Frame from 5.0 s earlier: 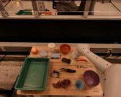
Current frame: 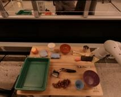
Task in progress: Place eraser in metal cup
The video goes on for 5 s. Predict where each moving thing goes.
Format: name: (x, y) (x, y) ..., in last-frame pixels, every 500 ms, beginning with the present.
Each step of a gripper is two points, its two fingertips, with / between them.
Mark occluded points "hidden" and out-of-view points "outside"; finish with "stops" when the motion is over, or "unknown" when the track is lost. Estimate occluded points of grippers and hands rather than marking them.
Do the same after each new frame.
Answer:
black eraser: (87, 59) (88, 60) (88, 62) (88, 61) (86, 55) (85, 52) (84, 50) (84, 48) (84, 47) (86, 47) (86, 47)
robot's right gripper: (90, 58)/(89, 55) (92, 60)/(90, 57) (91, 60)/(91, 59) (91, 59)/(91, 58) (89, 53)/(89, 52) (87, 50)/(87, 49) (86, 49)/(86, 48) (86, 47)/(86, 46) (87, 46)/(87, 45) (89, 45)/(89, 44) (89, 45)/(89, 44)

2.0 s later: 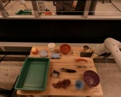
black eraser: (86, 55) (85, 52) (84, 50) (84, 48) (84, 47) (86, 47) stops
robot's right gripper: (89, 53)/(89, 52) (87, 50)/(87, 49) (86, 49)/(86, 48) (86, 47)/(86, 46) (87, 46)/(87, 45) (89, 45)/(89, 44) (89, 45)/(89, 44) (90, 45)/(89, 44) (89, 45)/(89, 44) stops

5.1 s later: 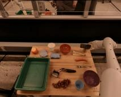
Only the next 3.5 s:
black eraser: (85, 46) (86, 46) (87, 46) (86, 46) (86, 45) (85, 44) (85, 43) hidden
robot's right gripper: (88, 45)/(88, 44) (89, 45)/(89, 44) (89, 45)/(89, 44) (89, 47)/(88, 42) (90, 49)/(89, 39) (90, 50)/(89, 39) (90, 49)/(89, 40) (90, 47)/(90, 44)

